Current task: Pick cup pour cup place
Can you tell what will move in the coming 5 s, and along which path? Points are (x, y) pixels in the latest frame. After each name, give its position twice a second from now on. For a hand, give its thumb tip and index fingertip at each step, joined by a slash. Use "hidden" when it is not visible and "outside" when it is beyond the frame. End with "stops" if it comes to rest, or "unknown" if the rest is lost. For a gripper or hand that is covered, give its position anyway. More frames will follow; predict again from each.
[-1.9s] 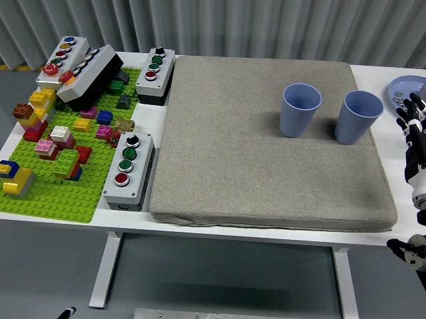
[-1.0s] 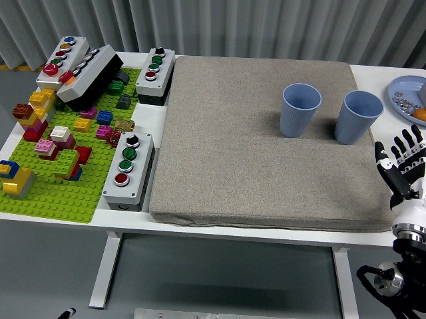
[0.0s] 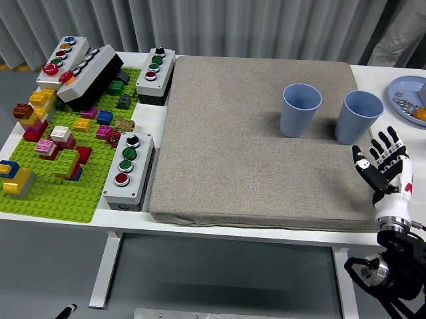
right robot hand: (355, 147)/(390, 128) (354, 147)/(387, 128) (354, 141)/(387, 123) (355, 137)/(388, 119) (356, 133)/(388, 114) (356, 131)/(387, 113) (355, 132)/(386, 114) (352, 131)/(383, 113) (350, 129)/(386, 109) (349, 126)/(386, 106) (346, 125)/(384, 105)

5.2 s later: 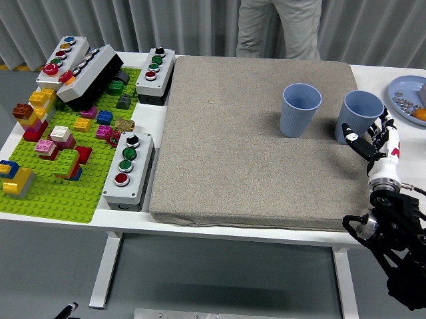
blue plastic cup: (357, 117) (357, 117) (357, 117) (357, 117) (357, 117) (357, 117) (357, 117) (357, 117) (357, 117) (357, 113) (356, 108)
right robot hand: (345, 124)/(383, 106) (343, 120)/(382, 100) (341, 117)/(380, 97) (341, 118)/(379, 99) (341, 119)/(376, 104) (340, 120)/(374, 107) (340, 119)/(374, 106) (339, 117)/(372, 104) (338, 116)/(371, 104) (338, 113)/(371, 100) (337, 109)/(370, 94)

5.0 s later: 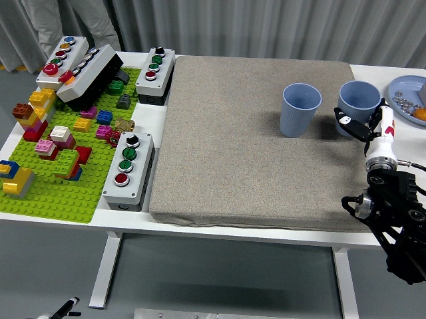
blue plastic cup: (356, 108) (347, 95) (340, 92) (343, 90) (343, 87) (341, 84) (339, 82) (339, 81) (340, 81) (343, 76) (342, 76)
right robot hand: (337, 109)/(370, 94) (328, 103)/(359, 80) (322, 104)/(349, 74) (325, 102)/(351, 70) (325, 101)/(348, 65) (324, 100)/(344, 62) (324, 100)/(340, 58) (324, 99)/(337, 57) (327, 99)/(337, 56) (331, 95)/(340, 52) (330, 95)/(338, 51)

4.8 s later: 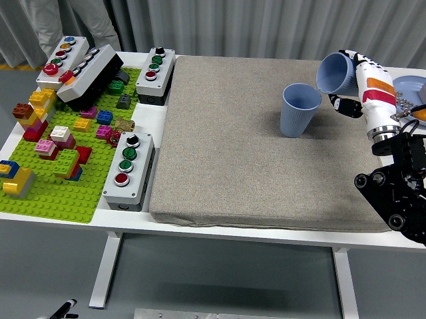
right robot hand: (331, 94)/(339, 50) (328, 96)/(335, 53) (330, 95)/(336, 51) (329, 96)/(335, 52) (328, 95)/(332, 50) (331, 93)/(334, 48) (330, 94)/(333, 49) (330, 96)/(331, 51) (332, 94)/(332, 49) (333, 94)/(331, 49) (333, 97)/(329, 53)

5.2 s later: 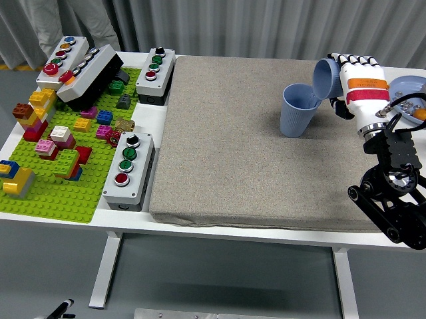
blue plastic cup: (340, 77) (338, 78) (337, 75) (337, 74) (334, 77) (341, 75) (358, 77) (357, 94) (347, 114) (346, 118) (346, 118)
right robot hand: (332, 98)/(328, 55) (331, 98)/(326, 55) (329, 97)/(324, 53) (329, 96)/(324, 52) (323, 98)/(325, 54) (325, 90)/(345, 54) (338, 83)/(373, 65) (339, 96)/(372, 84) (329, 117)/(362, 104) (328, 120)/(360, 108) (328, 121)/(360, 108)
human hand: outside outside outside outside outside (87, 3)/(84, 8) (151, 13)/(149, 20) (217, 24)/(214, 31) (275, 22)/(270, 28) (327, 27)/(321, 33) (369, 31)/(362, 36)

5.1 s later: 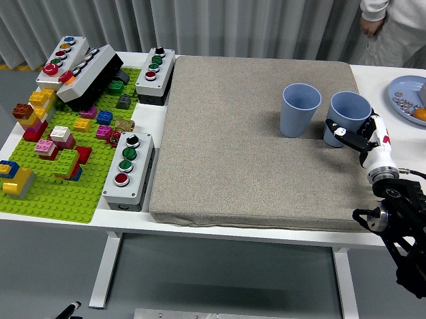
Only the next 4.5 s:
right robot hand: (328, 121)/(360, 108) (328, 123)/(360, 110) (328, 124)/(359, 111) (325, 126)/(356, 112) (323, 128)/(356, 113) (323, 129)/(357, 113) (323, 129)/(356, 113) (322, 130)/(356, 113) (325, 132)/(360, 114) (330, 139)/(368, 121)

